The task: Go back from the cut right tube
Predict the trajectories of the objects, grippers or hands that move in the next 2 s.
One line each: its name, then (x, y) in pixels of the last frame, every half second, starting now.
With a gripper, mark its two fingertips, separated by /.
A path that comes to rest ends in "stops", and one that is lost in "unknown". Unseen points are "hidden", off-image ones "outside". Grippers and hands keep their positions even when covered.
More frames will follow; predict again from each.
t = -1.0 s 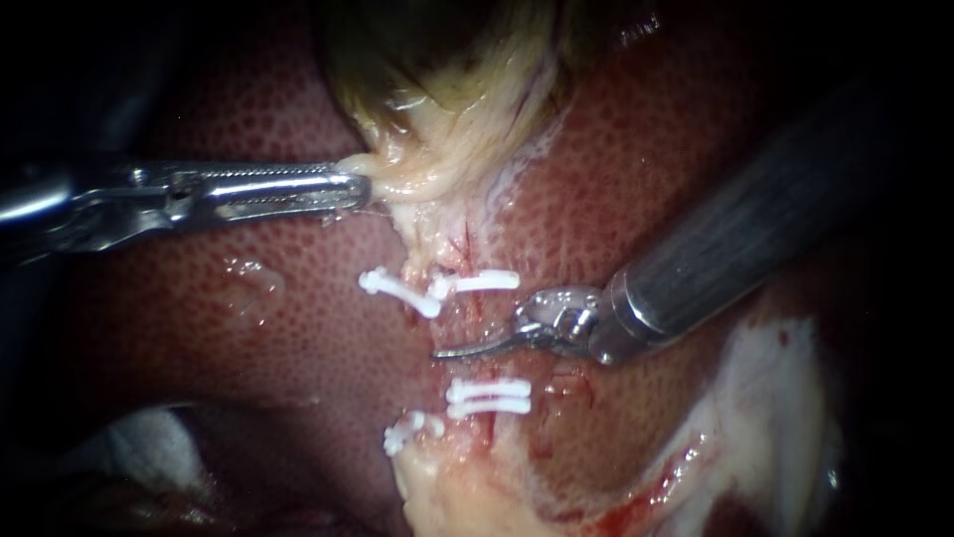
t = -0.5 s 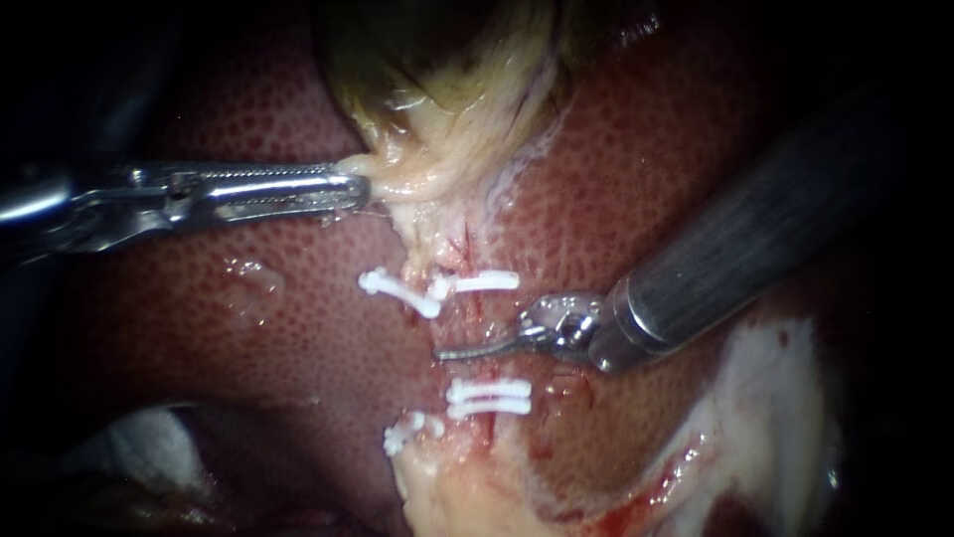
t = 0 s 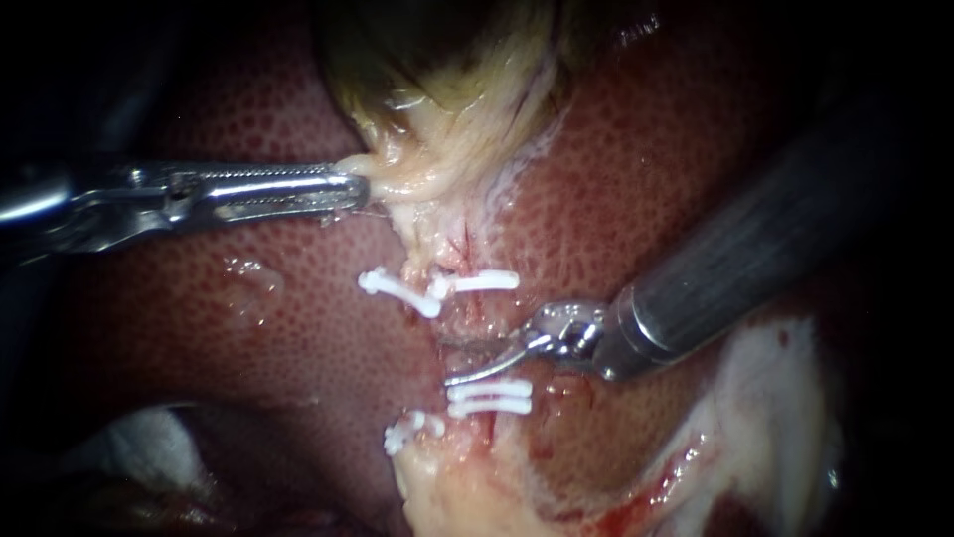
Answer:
left gripper: (368, 182)/(368, 198) (366, 179)/(366, 196) (365, 179)/(365, 195) (389, 187)/(389, 203) (427, 200)/(427, 217)
right gripper: (446, 345)/(446, 383) (514, 338)/(523, 401) (559, 299)/(567, 371) (576, 279)/(582, 354) (577, 276)/(583, 351)

